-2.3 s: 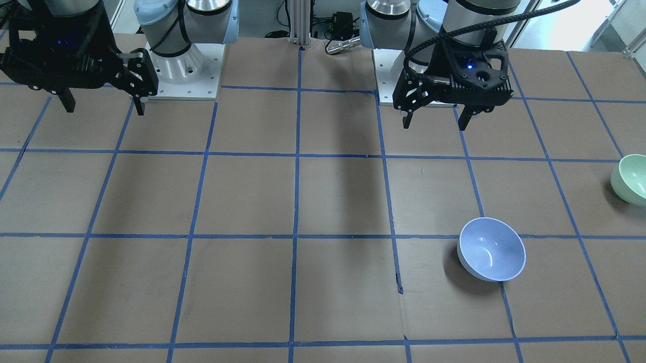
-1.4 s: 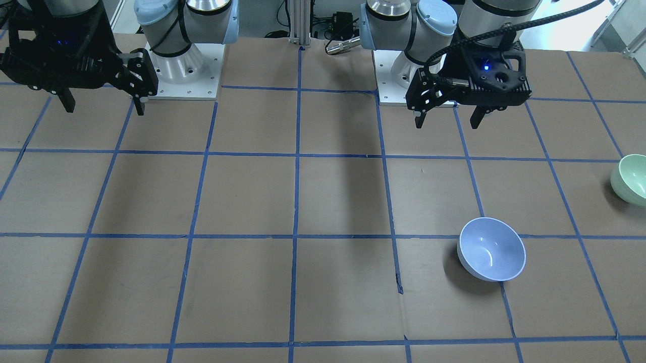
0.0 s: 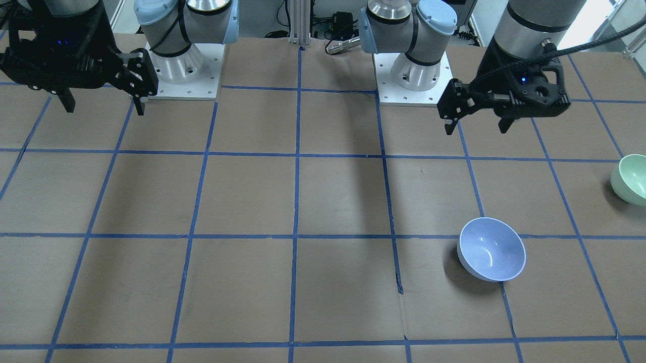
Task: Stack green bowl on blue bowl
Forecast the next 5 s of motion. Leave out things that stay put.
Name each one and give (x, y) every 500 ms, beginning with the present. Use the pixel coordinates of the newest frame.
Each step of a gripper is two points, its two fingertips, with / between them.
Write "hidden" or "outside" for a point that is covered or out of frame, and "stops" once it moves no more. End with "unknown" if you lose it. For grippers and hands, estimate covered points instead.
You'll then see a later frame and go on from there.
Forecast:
robot's left gripper: (498, 131)/(449, 132) (555, 135)/(506, 132) (609, 132)/(565, 122) (641, 138)/(600, 123) (642, 142)/(606, 124) outside/(618, 126) (643, 161)/(620, 137) (640, 170)/(620, 145) (634, 174)/(615, 149) (631, 171)/(615, 150) (624, 163)/(621, 160)

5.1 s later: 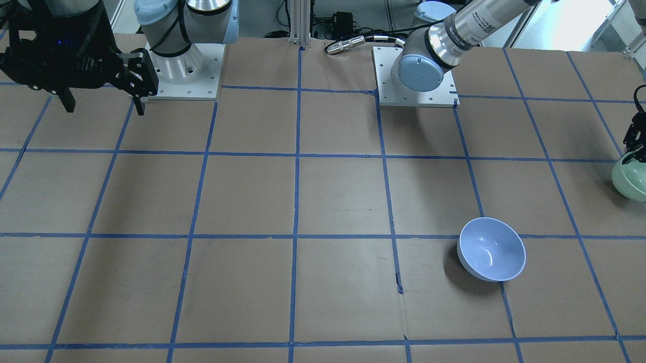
green bowl: (640, 176) (640, 176) (640, 176) (642, 177) (644, 177) (643, 187) (638, 199) (587, 214) (539, 228) (523, 235) (507, 242)
robot's left gripper: (623, 162)/(622, 160) (624, 162)/(622, 160) (624, 162)/(622, 160) (624, 162)/(622, 160) (631, 160)/(630, 158) (638, 163)/(637, 162) (627, 175)/(626, 174) (579, 189)/(578, 187) (522, 197)/(521, 196) (507, 209)/(506, 207) (504, 212)/(503, 210)

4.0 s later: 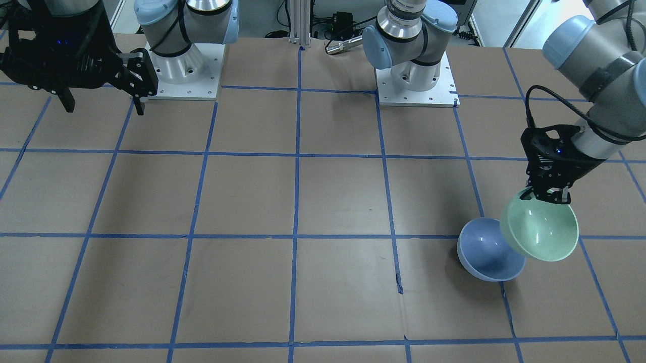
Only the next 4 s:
green bowl: (540, 228) (524, 235) (509, 241) (496, 247) stops
robot's left gripper: (525, 197)/(524, 195) (507, 208)/(507, 206) (504, 211)/(504, 210) (498, 215)/(496, 208) (504, 224)/(495, 194) (504, 218)/(484, 184) (480, 203)/(446, 172) (478, 182)/(431, 161) (476, 156)/(425, 147)

